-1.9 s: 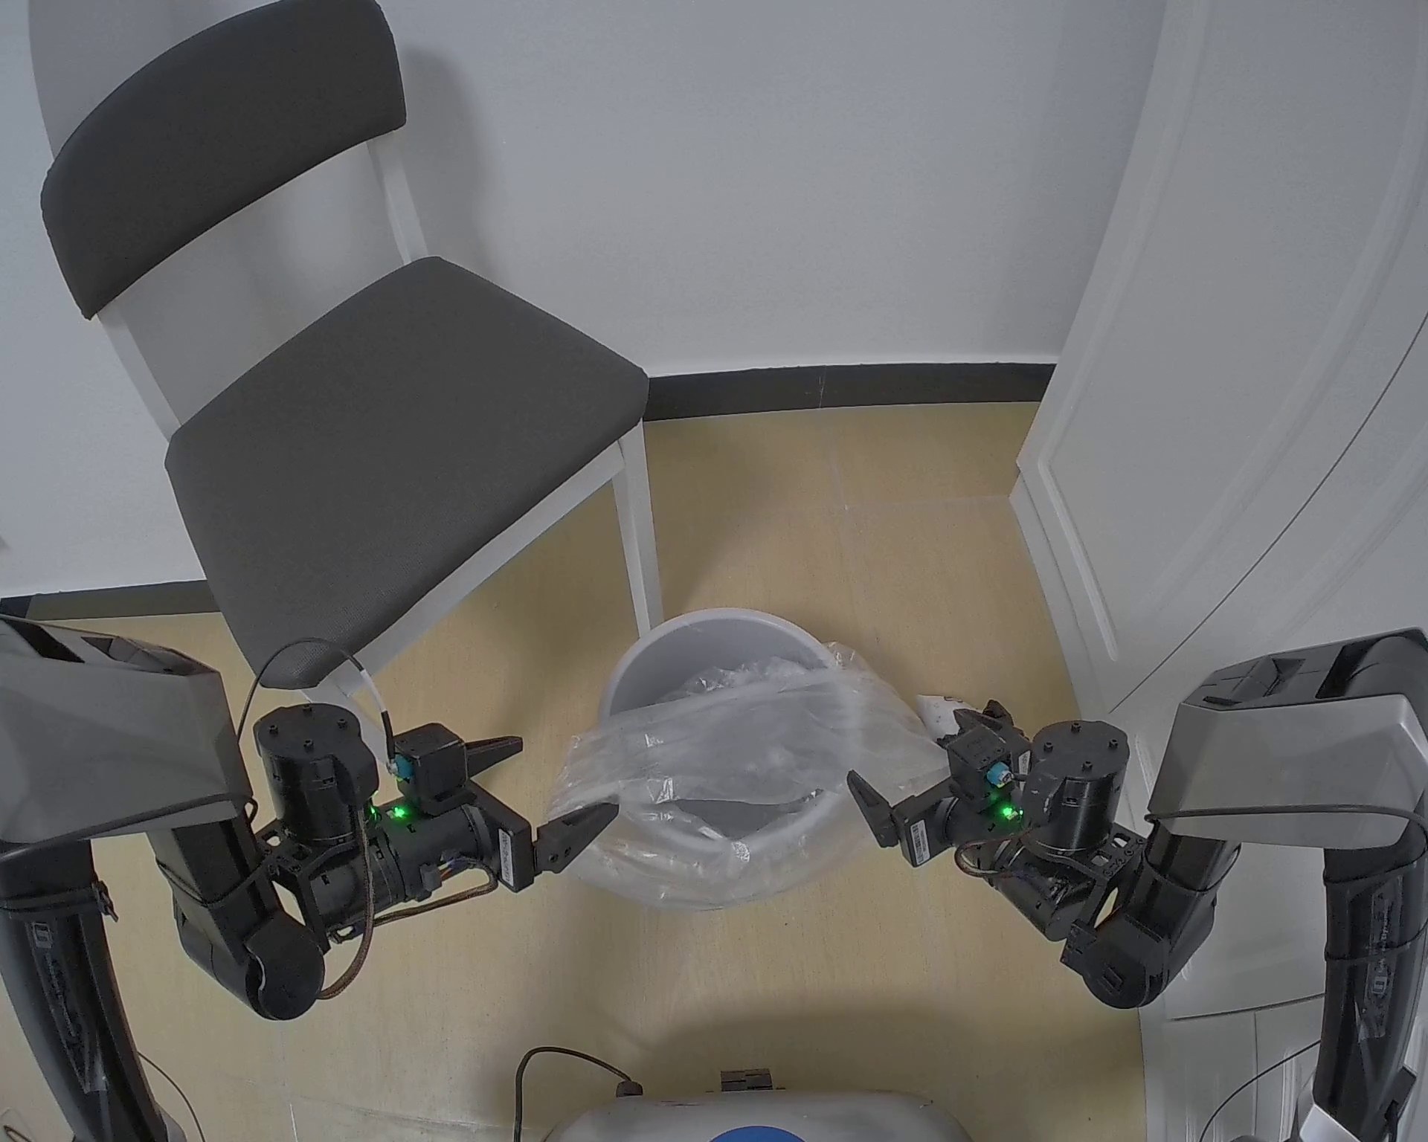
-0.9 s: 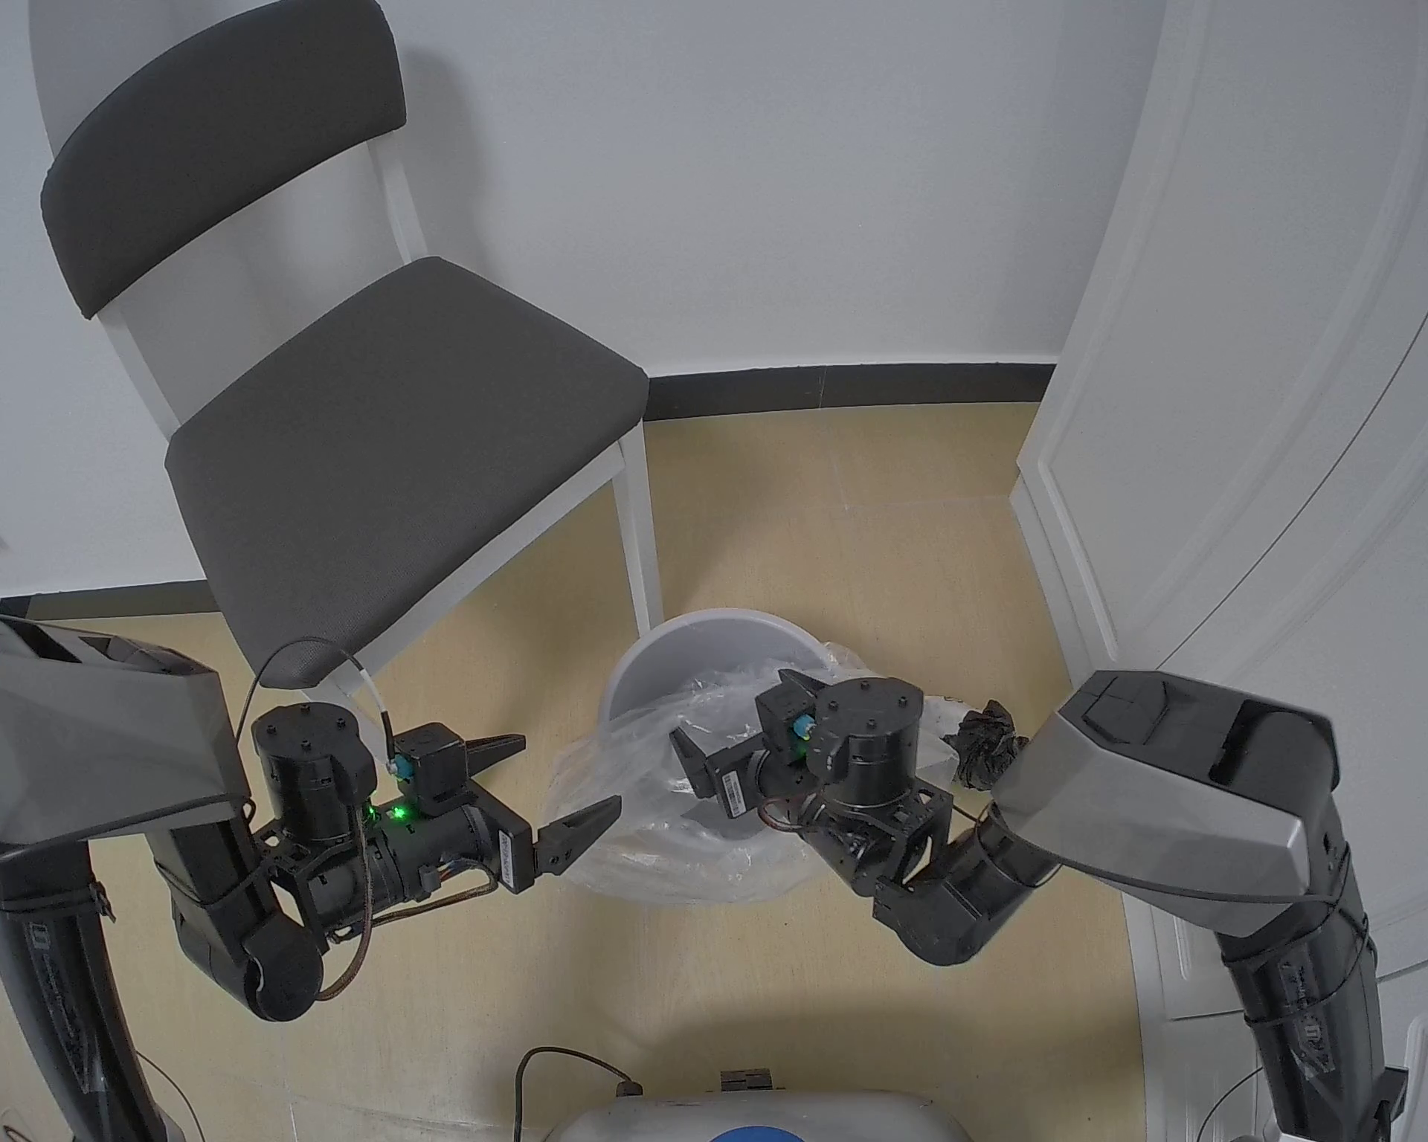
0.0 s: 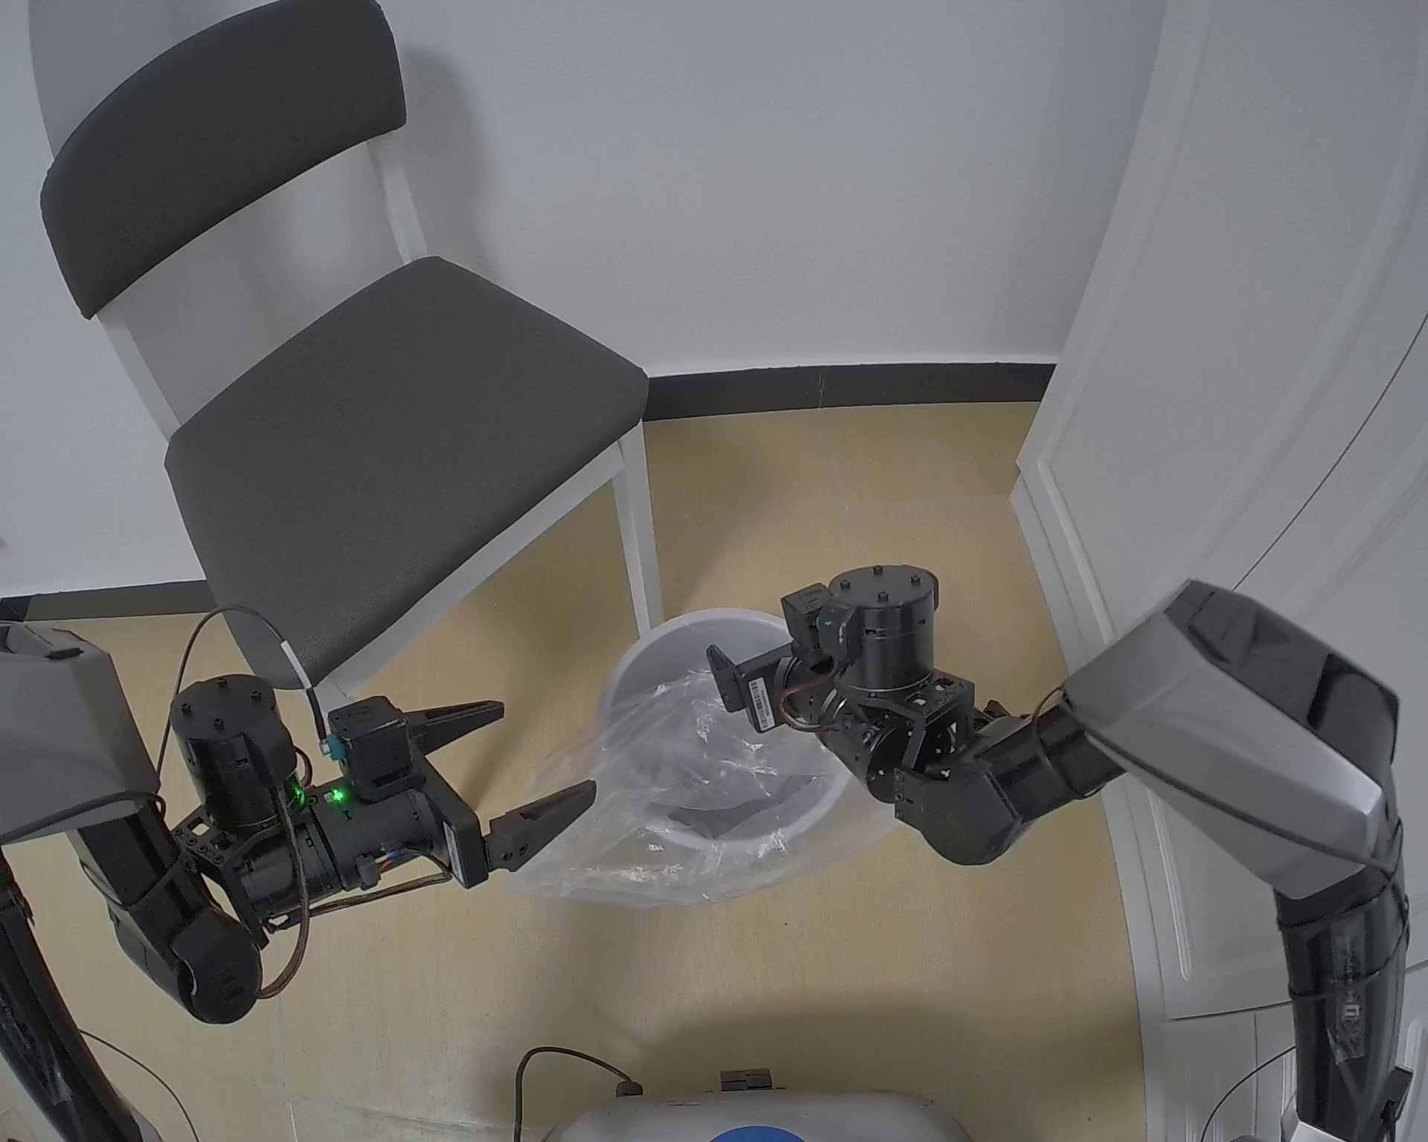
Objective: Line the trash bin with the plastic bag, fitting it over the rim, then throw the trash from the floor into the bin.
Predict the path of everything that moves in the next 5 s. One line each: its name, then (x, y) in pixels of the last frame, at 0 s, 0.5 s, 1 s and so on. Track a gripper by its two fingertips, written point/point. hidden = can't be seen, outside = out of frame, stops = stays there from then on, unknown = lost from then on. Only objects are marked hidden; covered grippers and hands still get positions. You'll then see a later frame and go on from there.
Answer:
clear plastic bag: (721, 785) (723, 785) (724, 785) (726, 782) (729, 755) (727, 716) (715, 708) (711, 715) (718, 734) (723, 749) (726, 745)
robot's left gripper: (500, 713)/(588, 790) (476, 685)/(571, 762) (467, 672)/(562, 746) (467, 674)/(562, 747) (468, 672)/(563, 743) (465, 671)/(559, 742) (467, 672)/(562, 742) (477, 677)/(571, 747) (497, 686)/(595, 751) (522, 710)/(624, 771) (521, 724)/(622, 782)
robot's right gripper: (716, 654)/(822, 608) (734, 765)/(804, 665) (754, 737)/(813, 650) (771, 709)/(785, 689) (772, 627)/(775, 623) (756, 570)/(760, 567) (755, 528)/(760, 526) (702, 518)/(801, 480) (724, 551)/(822, 511) (745, 616)/(842, 573) (784, 671)/(883, 629)

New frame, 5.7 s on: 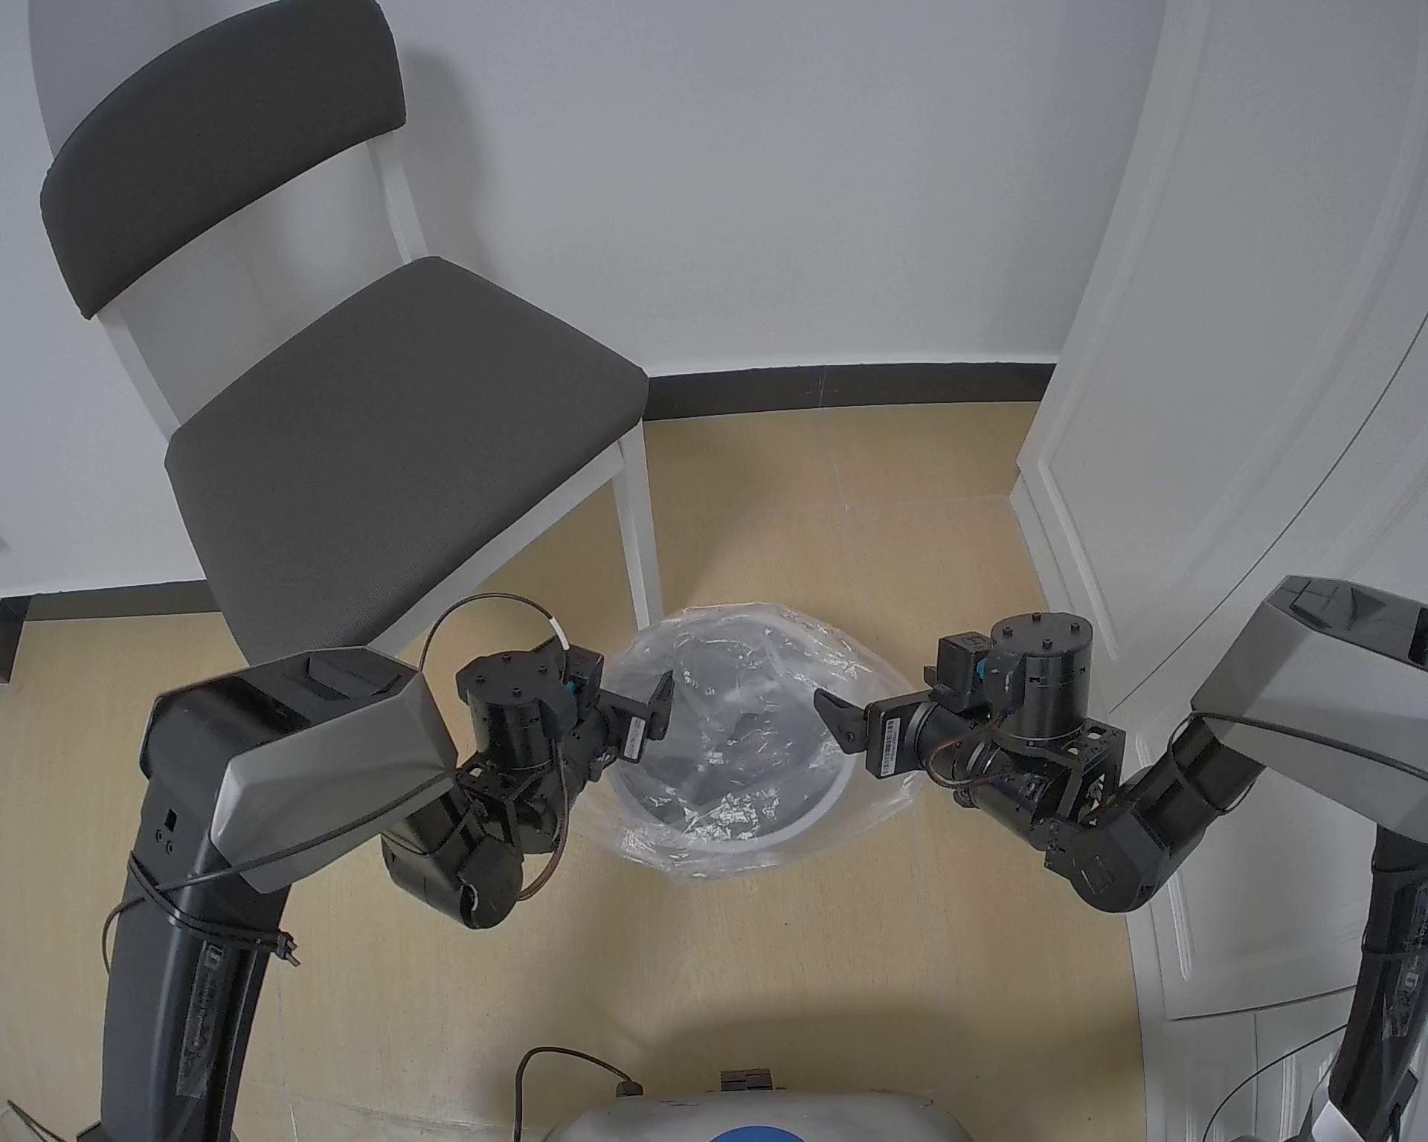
robot's left gripper: (564, 646)/(666, 680) (581, 603)/(687, 608) (571, 635)/(678, 648) (489, 638)/(596, 672) (483, 624)/(587, 650) (463, 601)/(566, 614) (475, 611)/(583, 632) (513, 678)/(616, 719) (496, 665)/(599, 698) (493, 632)/(595, 653) (491, 609)/(592, 620)
robot's right gripper: (823, 697)/(925, 675) (780, 730)/(882, 706) (793, 712)/(891, 695) (817, 629)/(914, 630) (828, 610)/(923, 615) (842, 566)/(935, 582) (840, 663)/(938, 659) (822, 717)/(920, 698) (833, 675)/(929, 668) (844, 629)/(937, 636) (835, 604)/(927, 616)

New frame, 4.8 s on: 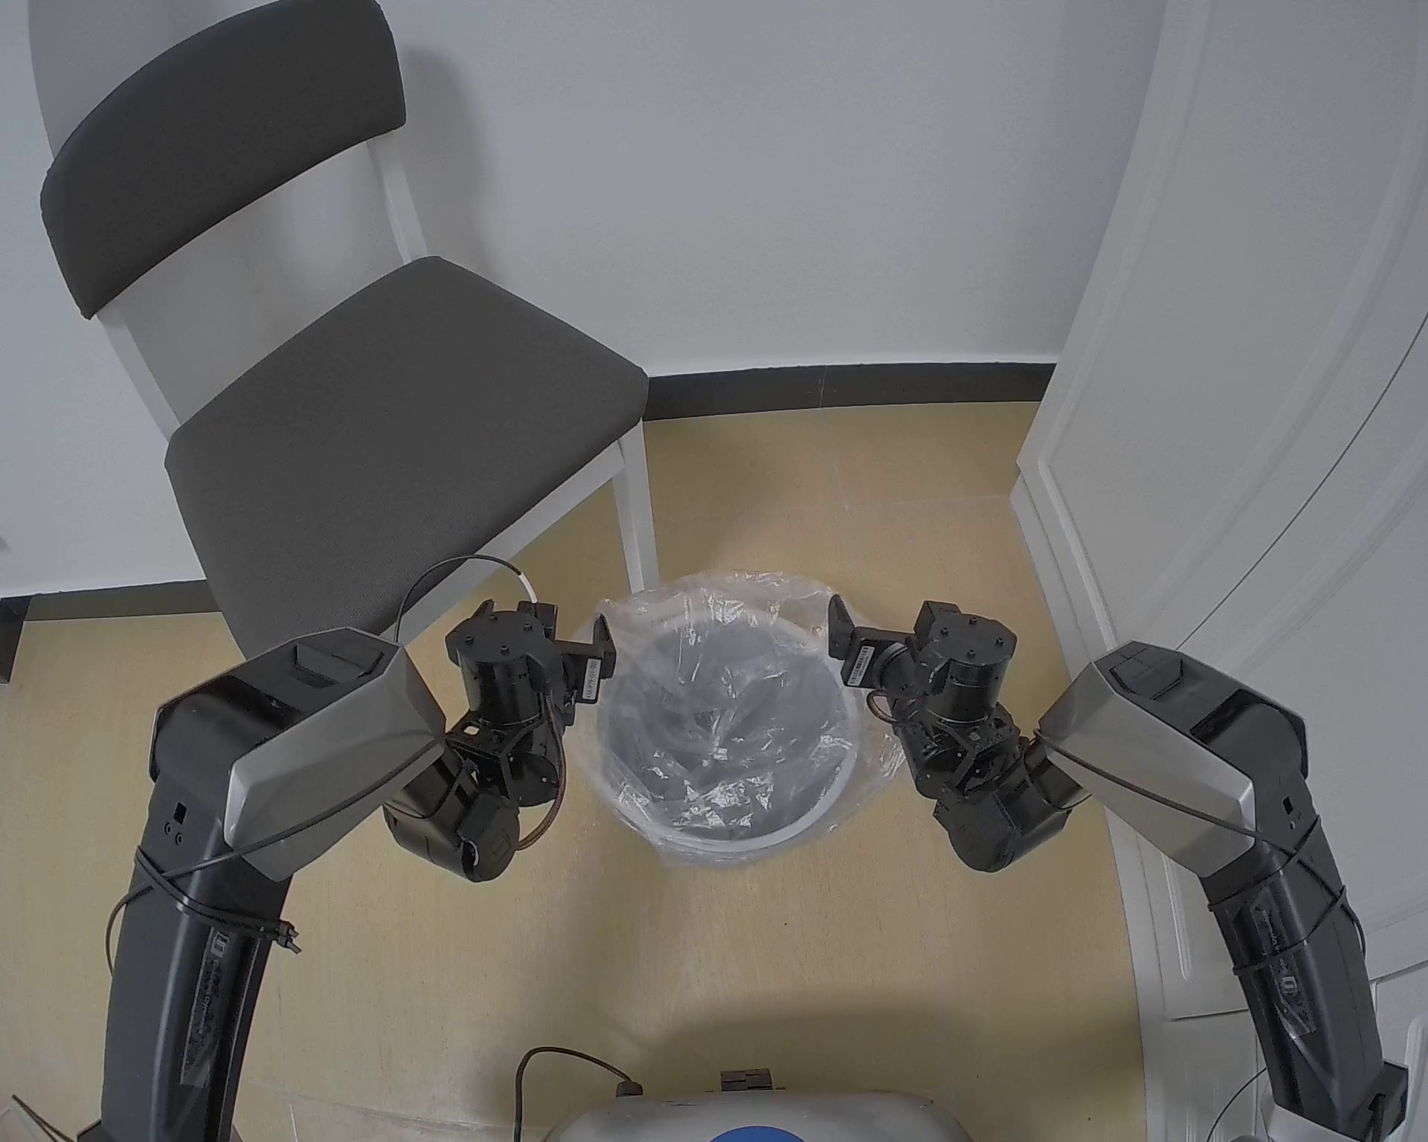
clear plastic bag: (732, 716) (732, 725) (732, 733) (730, 744) (729, 755) stops
robot's left gripper: (491, 610)/(593, 623) (490, 616)/(590, 627) (482, 627)/(579, 638) (472, 650)/(567, 663) (469, 674)/(563, 694) (477, 697)/(570, 718) (480, 703)/(571, 724) (453, 676)/(549, 699) (441, 648)/(542, 666) (485, 627)/(591, 644) (492, 676)/(595, 713)
robot's right gripper: (839, 603)/(931, 615) (839, 603)/(930, 616) (865, 611)/(952, 625) (857, 632)/(943, 645) (855, 654)/(940, 664) (851, 678)/(935, 686) (846, 684)/(930, 692) (868, 662)/(955, 670) (893, 639)/(982, 648) (889, 638)/(978, 646) (901, 681)/(989, 679)

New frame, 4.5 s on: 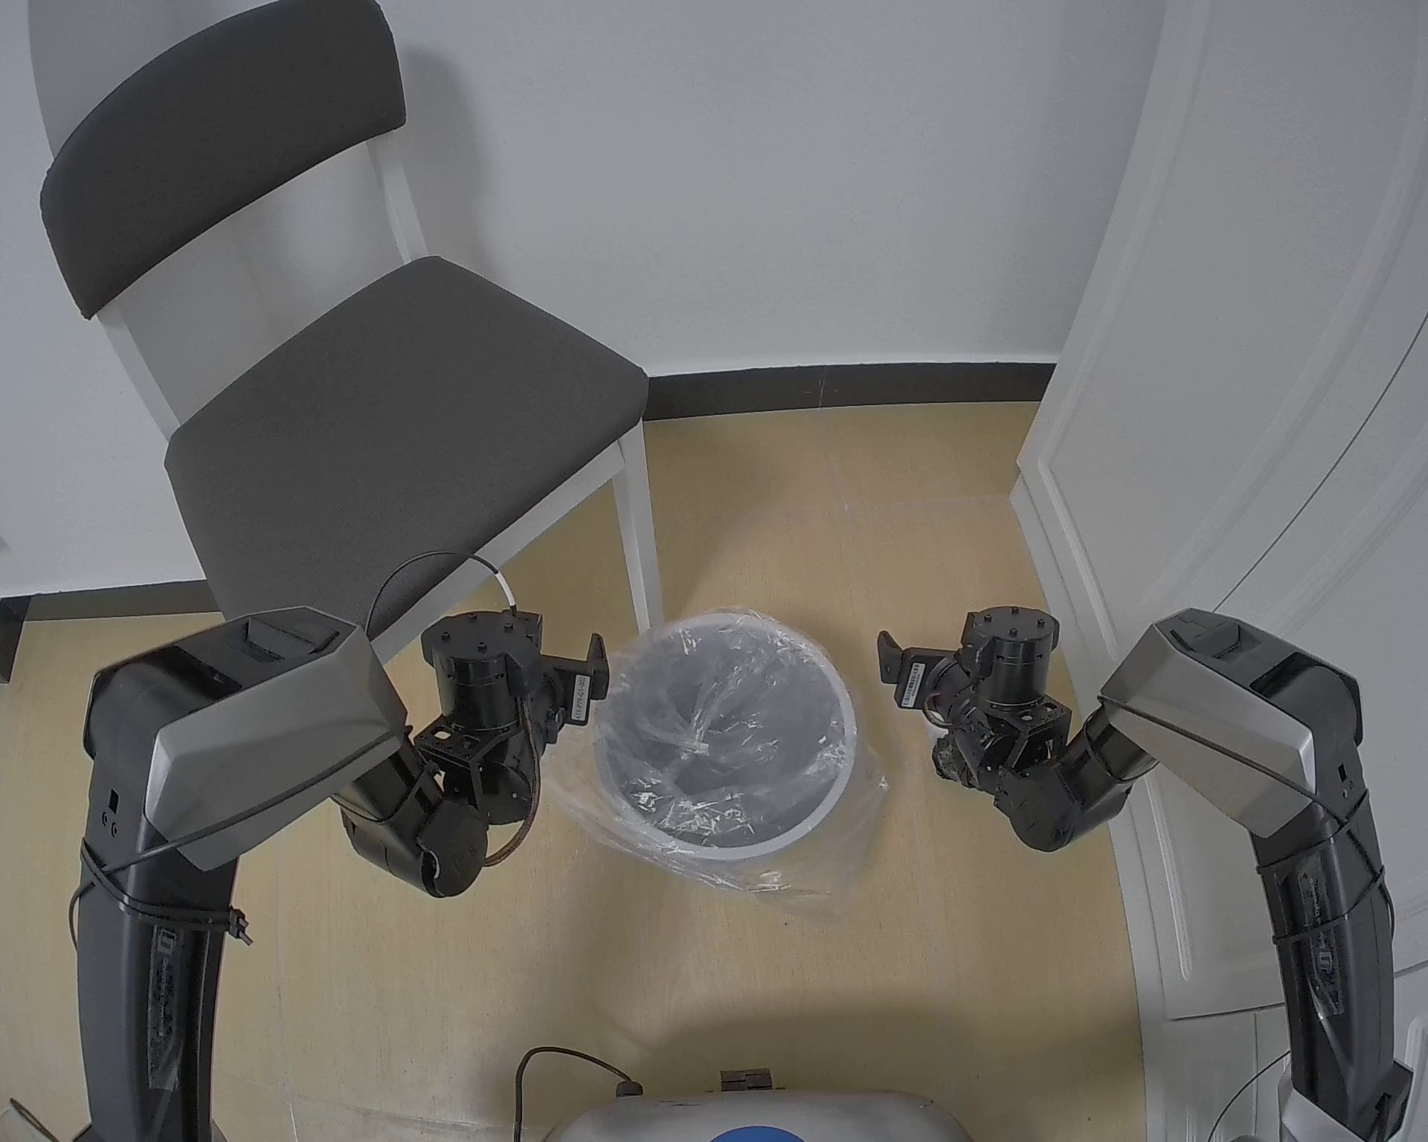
robot's left gripper: (485, 627)/(591, 644) (492, 676)/(595, 713) (463, 697)/(555, 757) (468, 709)/(559, 755) (513, 747)/(605, 778) (503, 740)/(597, 759) (487, 753)/(580, 777) (470, 730)/(566, 766) (472, 744)/(562, 781) (508, 718)/(592, 757) (506, 740)/(592, 773)
robot's right gripper: (889, 638)/(978, 646) (901, 681)/(989, 679) (912, 719)/(997, 707) (899, 742)/(982, 728) (873, 768)/(955, 753) (854, 771)/(936, 759) (855, 771)/(940, 757) (883, 750)/(971, 726) (877, 707)/(968, 683) (844, 701)/(939, 669) (786, 723)/(886, 667)

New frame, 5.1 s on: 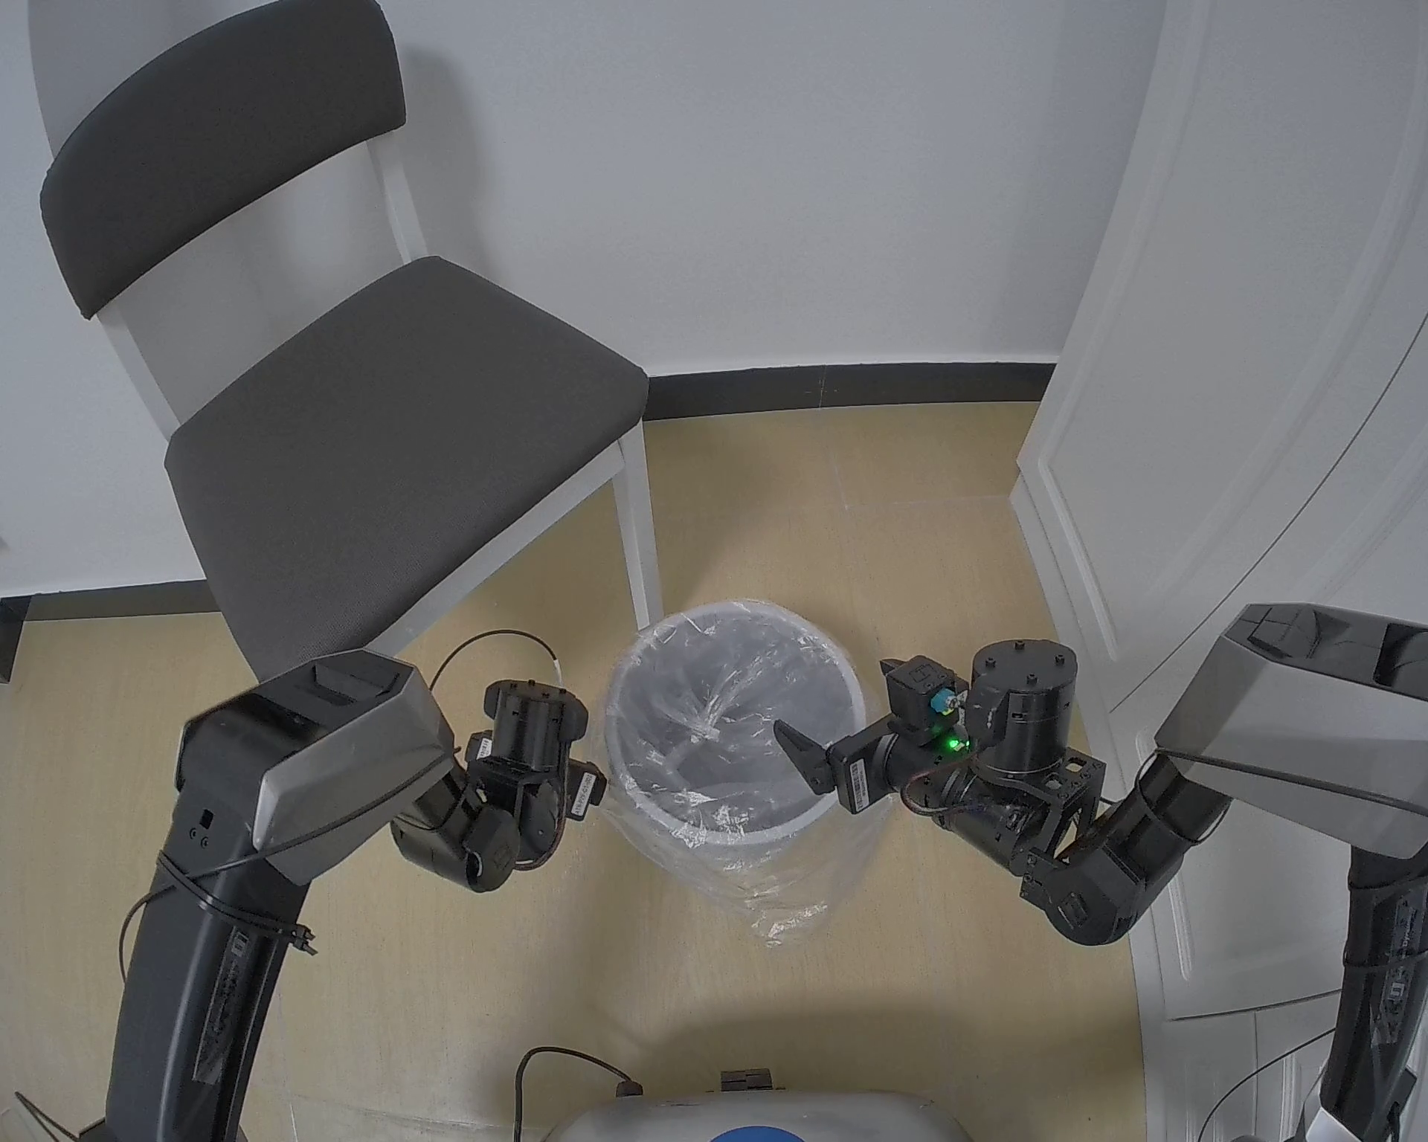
gray chair with white frame: (361, 397) (361, 397) (357, 394) (353, 391) (340, 399) (332, 405) stops
robot's left gripper: (498, 740)/(586, 770) (457, 703)/(560, 714) (441, 629)/(552, 631) (405, 556)/(522, 559) (422, 569)/(534, 570) (449, 639)/(554, 642) (500, 633)/(608, 643) (357, 473)/(454, 455) (343, 468)/(439, 449) (349, 477)/(445, 459) (352, 481)/(449, 464)
robot's right gripper: (782, 728)/(883, 669) (788, 789)/(870, 702) (785, 849)/(827, 739) (739, 831)/(767, 722) (733, 856)/(758, 752) (733, 832)/(760, 726) (733, 832)/(760, 725) (721, 848)/(746, 747) (724, 821)/(732, 793) (712, 836)/(713, 831) (701, 895)/(702, 889)

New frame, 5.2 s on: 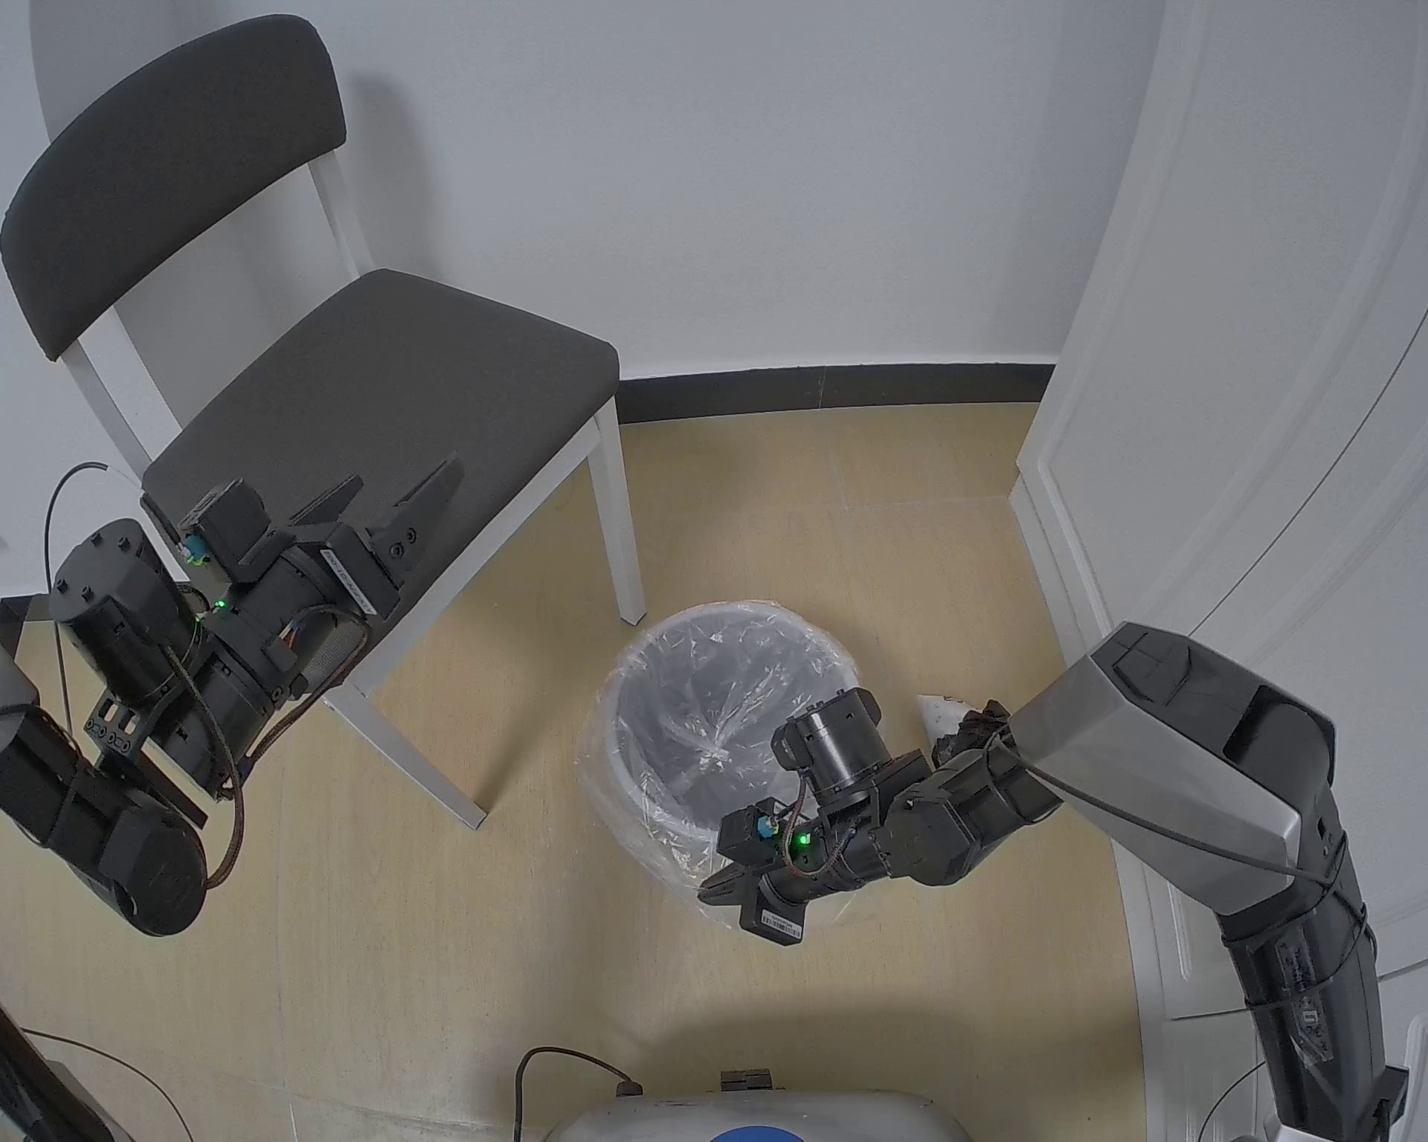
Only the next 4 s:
robot's left gripper: (354, 483)/(452, 466) (358, 489)/(460, 480) (365, 499)/(467, 492) (377, 509)/(479, 504) (379, 511)/(482, 507) (380, 513)/(482, 508) (381, 515)/(484, 511) (399, 531)/(503, 529) (424, 542)/(530, 545)
robot's right gripper: (706, 898)/(706, 893) (714, 851)/(715, 846) (769, 865)/(771, 860) (783, 864)/(786, 859) (784, 854)/(789, 846) (781, 911)/(833, 826) (851, 884)/(910, 792) (936, 799)/(999, 716) (894, 796)/(941, 712)

